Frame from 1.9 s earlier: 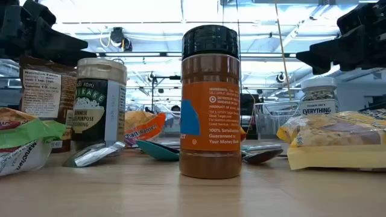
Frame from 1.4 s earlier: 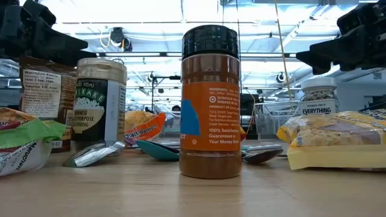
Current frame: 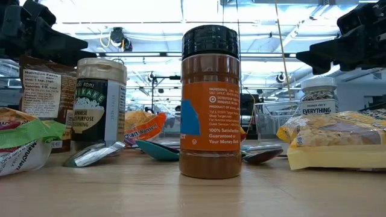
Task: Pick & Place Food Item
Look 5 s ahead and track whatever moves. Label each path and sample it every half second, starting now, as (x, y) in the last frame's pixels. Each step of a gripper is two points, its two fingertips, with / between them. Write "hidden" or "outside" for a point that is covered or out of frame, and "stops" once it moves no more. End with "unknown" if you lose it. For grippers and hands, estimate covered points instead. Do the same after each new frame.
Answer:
furikake seasoning jar: (100, 107) (100, 107) (100, 107) (100, 107) (100, 107) (100, 107) (100, 107) (100, 107) (101, 107) (104, 107) (110, 107)
silver spoon: (94, 154) (94, 154) (94, 154) (94, 154) (94, 154) (94, 154) (94, 154) (94, 154) (95, 155) (99, 156) (113, 157)
robot's left gripper: (97, 56)/(88, 45) (97, 56)/(88, 45) (97, 56)/(88, 45) (97, 56)/(88, 45) (97, 56)/(88, 45) (97, 40)/(88, 21) (97, 36)/(88, 15) (98, 56)/(95, 39) (110, 51)/(106, 28) (144, 91)/(146, 83) (141, 120)/(142, 120)

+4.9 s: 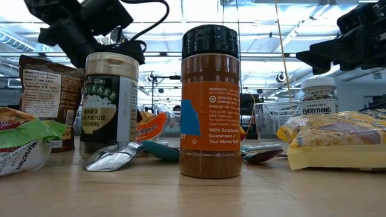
orange ramen packet: (138, 129) (132, 119) (125, 97) (118, 59) hidden (101, 118) (99, 123) stops
robot's left gripper: (141, 120)/(142, 120) (141, 120)/(142, 120) (144, 80)/(144, 80) (119, 56)/(119, 56) (98, 96)/(98, 96) (97, 108)/(97, 109) (100, 106)/(97, 114) (101, 102)/(96, 115) (104, 114)/(111, 123) (95, 122)/(104, 125) (101, 126)/(101, 126)

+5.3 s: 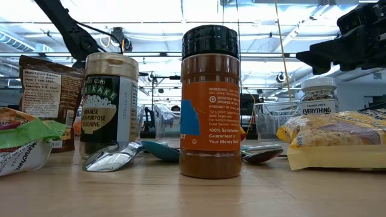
green and pink ramen packet: (22, 141) (22, 141) (22, 141) (22, 141) (22, 141) (22, 141) (22, 141) (23, 141) (24, 141) (25, 139) (23, 130)
brown spice pouch: (49, 105) (49, 105) (49, 105) (49, 105) (49, 105) (49, 105) (50, 106) (52, 107) stops
robot's left gripper: (99, 126)/(100, 126) (88, 120)/(88, 121) (94, 121)/(95, 124) (93, 111)/(101, 120) (125, 78)/(133, 73) (128, 47)/(119, 23) (91, 4)/outside (16, 82)/outside (9, 135)/outside outside outside

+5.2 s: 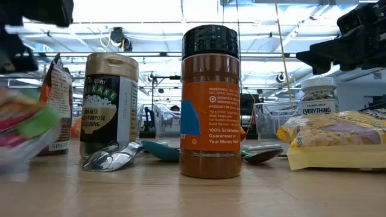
green and pink ramen packet: (22, 127) (31, 18) (80, 2) (102, 31) (108, 64) (98, 98) (98, 118) stops
robot's left gripper: outside outside outside (117, 11)/(117, 11) (110, 57)/(110, 57) (104, 94)/(105, 94) (95, 113)/(95, 113) (81, 106)/(82, 106) (84, 103)/(84, 104) (79, 95)/(81, 105) (79, 87)/(88, 96)

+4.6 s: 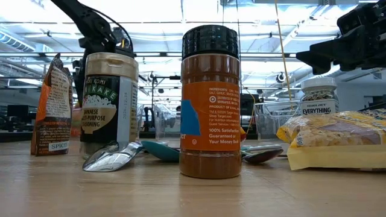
robot's left gripper: (77, 96)/(80, 107) (79, 81)/(89, 90) (113, 55)/(123, 42) (140, 27)/(137, 6) (147, 26)/(145, 7) (148, 7)/outside (148, 22)/(146, 2) (147, 28)/(145, 5) (147, 27)/(145, 5) (147, 29)/(144, 8) (146, 33)/(144, 12)
robot's right gripper: (312, 56)/(299, 62) (312, 56)/(299, 62) (312, 56)/(299, 62) (312, 56)/(299, 62) (312, 56)/(299, 62) (312, 56)/(299, 62) (314, 35)/(301, 50) (305, 34)/(296, 52) (319, 11)/(302, 31) (346, 23)/(323, 45) outside

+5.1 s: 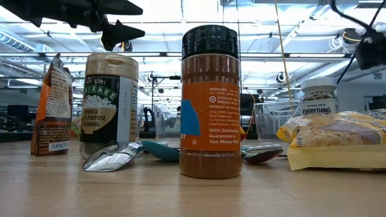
teal and white ramen packet: hidden hidden hidden hidden hidden hidden (353, 90) (288, 50) (244, 48) (233, 54) (234, 48)
robot's left gripper: (146, 33)/(144, 12) (146, 33)/(144, 12) (146, 33)/(144, 12) (146, 34)/(143, 13) (146, 34)/(143, 13) (146, 34)/(143, 13) (146, 34)/(143, 13) (146, 31)/(144, 9) (166, 26)/(166, 1) (192, 28)/(193, 2) (209, 36)/(212, 9)
robot's right gripper: outside outside outside outside outside outside (346, 62)/(346, 62) (282, 16)/(282, 16) (236, 19)/(236, 19) (230, 18)/(230, 18) (230, 19)/(230, 19)

